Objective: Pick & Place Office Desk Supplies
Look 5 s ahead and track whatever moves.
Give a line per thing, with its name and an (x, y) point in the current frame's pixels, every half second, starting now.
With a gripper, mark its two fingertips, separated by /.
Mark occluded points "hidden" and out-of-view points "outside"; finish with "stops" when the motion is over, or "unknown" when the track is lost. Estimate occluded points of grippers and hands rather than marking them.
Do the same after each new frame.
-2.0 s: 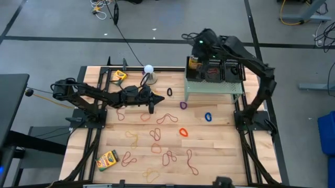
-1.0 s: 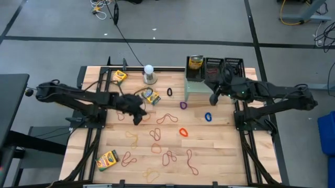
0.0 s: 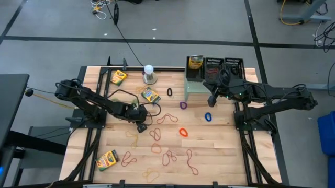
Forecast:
orange rubber band: (146, 117) (148, 109) (158, 106) (167, 104) (180, 92) (194, 78) (212, 71) (210, 69) (214, 70) (212, 70) (212, 73)
robot's left gripper: (144, 119)/(144, 121) (147, 112)/(147, 112) (158, 106)/(158, 106) (167, 106)/(167, 106) (167, 103)/(167, 105) (159, 94)/(160, 95) (158, 96)/(158, 96) (158, 95)/(158, 96) (158, 96)/(158, 97) (158, 101)/(158, 101) (159, 100)/(159, 100)
robot's right gripper: (203, 84)/(203, 83) (203, 84)/(203, 83) (184, 96)/(184, 95) (169, 103)/(170, 98) (171, 98)/(171, 98) (197, 73)/(197, 73) (215, 67)/(215, 67) (213, 67)/(216, 63) (215, 70)/(221, 66) (214, 70)/(223, 67) (217, 70)/(224, 67)

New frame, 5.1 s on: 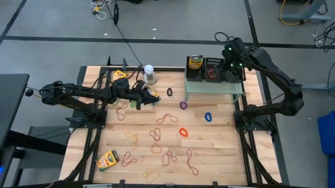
green hair tie: (133, 103) (133, 103) (133, 103) (133, 103) (137, 101) (144, 97) (151, 93) (162, 91) (174, 91) (190, 84) (208, 76)
robot's left gripper: (159, 100)/(159, 100) (163, 96)/(162, 96) (145, 93)/(146, 93) (133, 97)/(134, 98) (130, 101)/(134, 103) (132, 102)/(133, 102) (148, 92)/(149, 92) (168, 87)/(169, 87) (175, 89)/(175, 89) (175, 90)/(176, 91) (162, 87)/(164, 90)
robot's right gripper: (217, 69)/(223, 67) (206, 77)/(206, 77) (203, 85)/(203, 85) (203, 86)/(203, 86) (202, 86)/(203, 86) (202, 86)/(202, 85) (195, 89)/(195, 89) (176, 93)/(178, 92) (178, 90)/(180, 88) (178, 89)/(179, 88) (205, 76)/(205, 76)

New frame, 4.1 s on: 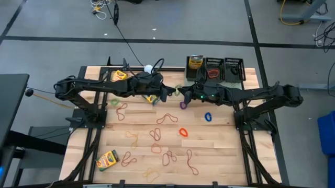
green hair tie: (177, 90) (195, 82) (213, 74) (230, 66) (228, 69) stops
robot's left gripper: (175, 90)/(175, 90) (173, 89)/(174, 90) (163, 90)/(164, 92) (164, 96)/(164, 96) (165, 98)/(165, 98) (163, 97)/(163, 98) (161, 96)/(161, 96) (159, 102)/(159, 102) (156, 112)/(156, 112) (154, 122)/(154, 122) (144, 129)/(144, 130)
robot's right gripper: (178, 88)/(180, 87) (181, 87)/(181, 87) (219, 69)/(220, 69) (232, 67)/(232, 67) (230, 68)/(232, 68) (232, 63)/(237, 64) (224, 75)/(225, 75) (205, 91)/(205, 91) (191, 110)/(191, 110) (192, 120)/(192, 120) (190, 116)/(190, 116)

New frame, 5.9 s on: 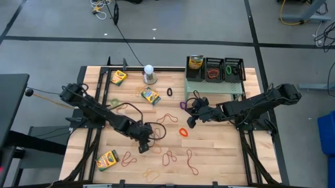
red rubber band: (155, 134) hidden hidden hidden hidden (166, 123) (166, 121) (178, 112) (199, 88) (220, 54) (217, 57)
robot's left gripper: (149, 138)/(150, 142) (159, 136)/(161, 141) (157, 137)/(158, 139) (159, 133)/(159, 133) (164, 123)/(164, 123) (166, 122)/(166, 122) (166, 121)/(166, 122) (161, 111)/(161, 113) (156, 108)/(156, 109) (154, 103)/(154, 103) (154, 103)/(154, 103)
robot's right gripper: (185, 110)/(185, 110) (185, 114)/(185, 113) (185, 114)/(185, 114) (184, 114)/(184, 114) (174, 124)/(174, 119) (166, 122)/(167, 117) (166, 117)/(166, 116) (180, 107)/(180, 107) (202, 79)/(202, 79) (223, 46)/(223, 46) (220, 55)/(220, 55)

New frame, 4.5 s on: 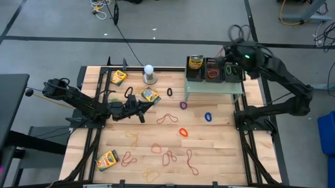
red rubber band: (220, 54) (217, 57) (214, 61) (213, 64) (213, 68) (213, 72) stops
robot's left gripper: (154, 103)/(154, 103) (154, 103)/(154, 103) (154, 103)/(154, 103) (154, 103)/(154, 104) (154, 103)/(154, 104) (154, 104)/(154, 104) (154, 104)/(154, 105) (158, 103)/(158, 103) (166, 108)/(166, 108) (157, 124)/(157, 124) (154, 129)/(154, 129)
robot's right gripper: (223, 46)/(223, 46) (220, 55)/(220, 55) (218, 62)/(219, 61) (213, 63)/(221, 63) (212, 69)/(219, 68) (216, 61)/(226, 56) (209, 66)/(213, 63) (198, 91)/(199, 90) (192, 109)/(192, 109) (200, 113)/(200, 113) (200, 114)/(200, 114)

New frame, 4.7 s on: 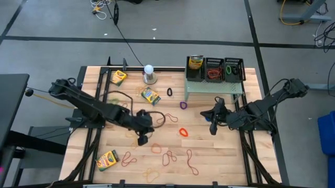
robot's left gripper: (154, 130)/(154, 131) (150, 119)/(151, 119) (150, 107)/(150, 108) (157, 118)/(157, 118) (154, 117)/(154, 117) (154, 119)/(154, 119) (154, 121)/(154, 121) (153, 125)/(153, 125) stops
robot's right gripper: (201, 113)/(201, 113) (200, 115)/(200, 115) (199, 116)/(199, 116) (192, 124)/(193, 123) (186, 114)/(192, 114) (186, 107)/(191, 107) (186, 108)/(189, 108) (189, 112)/(189, 112) (186, 112)/(191, 111) (185, 108)/(189, 106) (185, 110)/(188, 108)

